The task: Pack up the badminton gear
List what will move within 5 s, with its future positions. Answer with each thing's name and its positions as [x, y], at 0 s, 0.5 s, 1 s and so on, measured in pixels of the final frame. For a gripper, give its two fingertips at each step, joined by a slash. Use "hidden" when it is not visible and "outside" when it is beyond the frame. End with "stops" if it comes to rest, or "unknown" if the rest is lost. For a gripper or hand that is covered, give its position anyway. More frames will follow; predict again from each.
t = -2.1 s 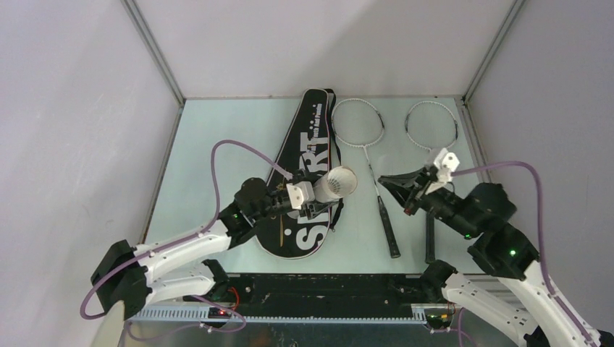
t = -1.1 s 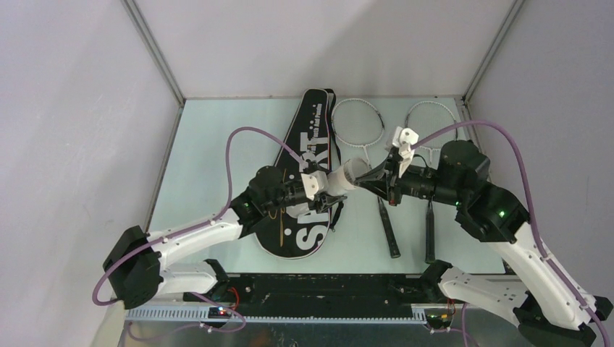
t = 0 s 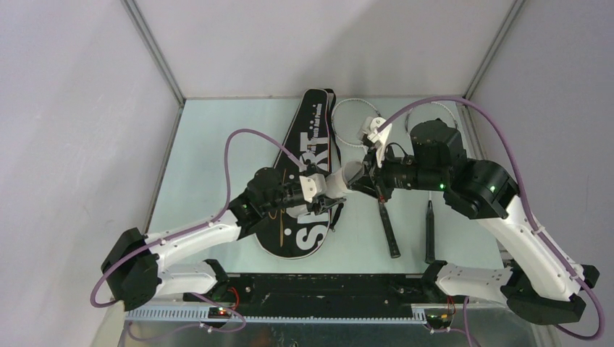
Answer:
white shuttlecock tube: [327, 188] [326, 189] [325, 190] [323, 191] [322, 192] [322, 191] [321, 189] [322, 190] [324, 192] [321, 206] [318, 220]
clear plastic tube lid: [353, 174] [352, 175] [350, 176] [349, 177] [348, 177] [346, 175] [342, 172] [344, 174] [347, 180] [341, 203] [335, 226]
robot's left gripper: [340, 178]/[345, 198] [340, 179]/[345, 198] [339, 179]/[344, 199] [337, 180]/[342, 200] [337, 180]/[342, 200] [336, 179]/[341, 199] [334, 178]/[340, 198] [335, 180]/[340, 199] [335, 181]/[340, 201] [331, 198]/[332, 219] [330, 210]/[328, 231]
robot's right gripper: [348, 183]/[348, 183] [347, 184]/[348, 182] [344, 185]/[347, 180] [341, 185]/[346, 175] [338, 181]/[346, 166] [335, 180]/[343, 164] [332, 191]/[339, 175] [340, 191]/[348, 174] [349, 188]/[358, 169] [355, 201]/[358, 177] [352, 239]/[344, 217]

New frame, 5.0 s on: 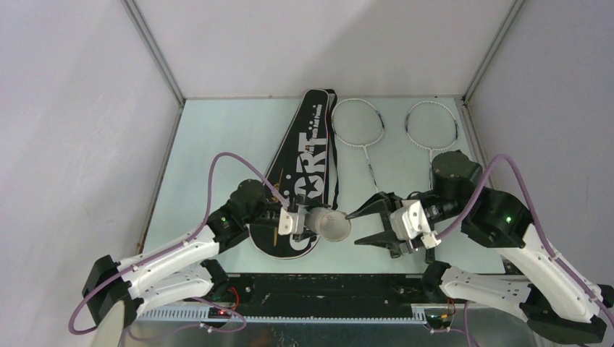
white shuttlecock tube: [318, 220] [319, 219] [321, 218] [323, 216] [324, 212] [325, 211] [326, 211] [312, 209] [298, 207] [294, 206] [293, 206]
clear plastic tube lid: [335, 226] [337, 224] [340, 222] [343, 219] [346, 214] [356, 213] [368, 214] [369, 199] hidden hidden hidden
robot's left gripper: [330, 210]/[328, 231] [330, 210]/[328, 231] [332, 207]/[330, 228] [334, 208]/[331, 228] [335, 205]/[332, 226] [334, 203]/[333, 223] [333, 203]/[332, 223] [318, 200]/[321, 220] [305, 196]/[311, 216] [300, 196]/[307, 216] [300, 197]/[307, 216]
robot's right gripper: [352, 240]/[344, 218] [336, 235]/[329, 216] [343, 231]/[335, 204] [339, 226]/[332, 198] [339, 212]/[337, 195] [347, 202]/[347, 199] [365, 211]/[365, 209] [358, 167]/[359, 165] [364, 193]/[366, 192] [359, 206]/[361, 204] [352, 213]/[359, 207]

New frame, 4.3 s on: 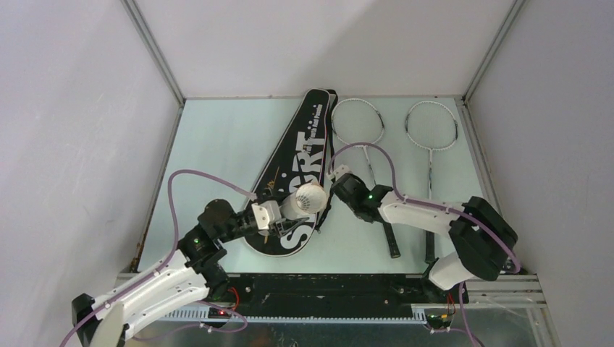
clear plastic tube lid: hidden hidden hidden hidden hidden [350, 206] [352, 206] [356, 205] [362, 206] [367, 205] [369, 205]
robot's right gripper: [365, 204]/[366, 203] [349, 215]/[356, 208] [358, 205]/[359, 205] [360, 201]/[369, 197] [360, 210]/[374, 202] [359, 206]/[374, 201] [361, 203]/[361, 203] [354, 194]/[368, 191] [355, 209]/[377, 210] [360, 194]/[380, 197] [361, 198]/[381, 200]

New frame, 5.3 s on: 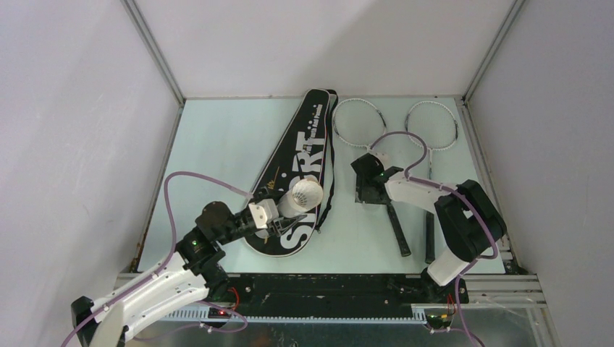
white shuttlecock tube: [292, 204] [292, 204] [292, 204] [292, 204] [292, 204] [292, 204] [292, 204] [295, 203] [299, 204] [304, 204] [306, 204]
clear plastic tube lid: [369, 205] [369, 202] [369, 201] [369, 200] [369, 202] [368, 200] [364, 188] [360, 183] [347, 175] [329, 167] [321, 164]
robot's left gripper: [299, 194]/[307, 213] [299, 194]/[307, 213] [299, 194]/[307, 213] [299, 194]/[307, 213] [299, 194]/[307, 213] [299, 194]/[307, 213] [299, 194]/[307, 213] [303, 192]/[311, 211] [310, 191]/[317, 209] [319, 192]/[324, 212] [319, 192]/[325, 211]
robot's right gripper: [363, 199]/[380, 200] [363, 188]/[374, 189] [358, 190]/[378, 191] [363, 197]/[383, 198] [363, 197]/[381, 198] [364, 198]/[381, 199] [361, 185]/[378, 186] [356, 180]/[365, 174] [356, 185]/[356, 172] [325, 176]/[326, 157] [317, 171]/[319, 151]

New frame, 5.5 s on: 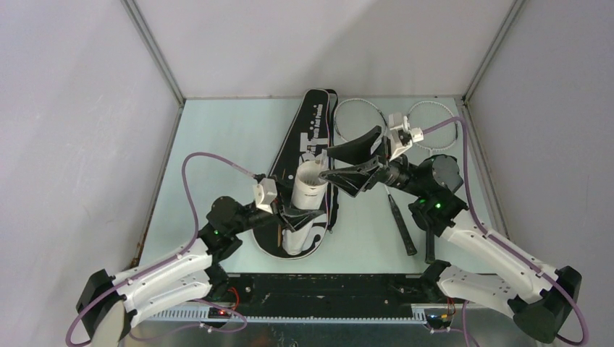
clear plastic tube lid: [321, 165] [314, 160] [312, 161] [315, 164] [318, 167] [316, 167] [312, 168] [310, 169] [311, 172] [314, 176] [318, 182]
robot's right gripper: [320, 170]/[323, 151] [310, 168]/[312, 149] [310, 171]/[313, 147] [312, 173]/[317, 149] [317, 172]/[324, 148] [317, 167]/[328, 146] [310, 172]/[320, 152] [307, 174]/[319, 152] [311, 172]/[322, 151] [315, 171]/[328, 152] [319, 175]/[326, 165]

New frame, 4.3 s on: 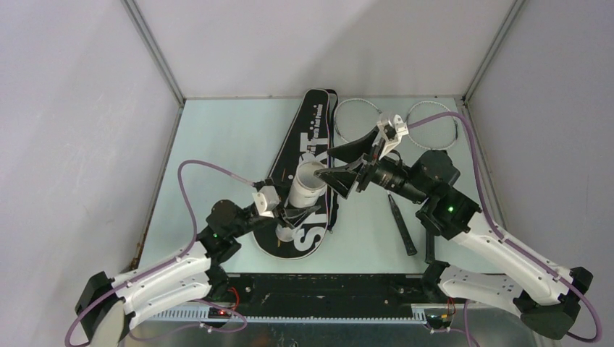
clear plastic tube lid: [312, 173] [316, 179] [320, 185] [323, 188] [325, 190] [326, 191] [326, 192] [321, 189] [317, 187] stops
robot's right gripper: [315, 170]/[327, 151] [316, 176]/[327, 159] [323, 173]/[327, 168] [329, 168]/[329, 168] [328, 172]/[328, 172] [329, 178]/[329, 178] [323, 185]/[329, 173] [320, 186]/[329, 167] [314, 183]/[324, 161] [305, 174]/[317, 152] [299, 166]/[315, 145]

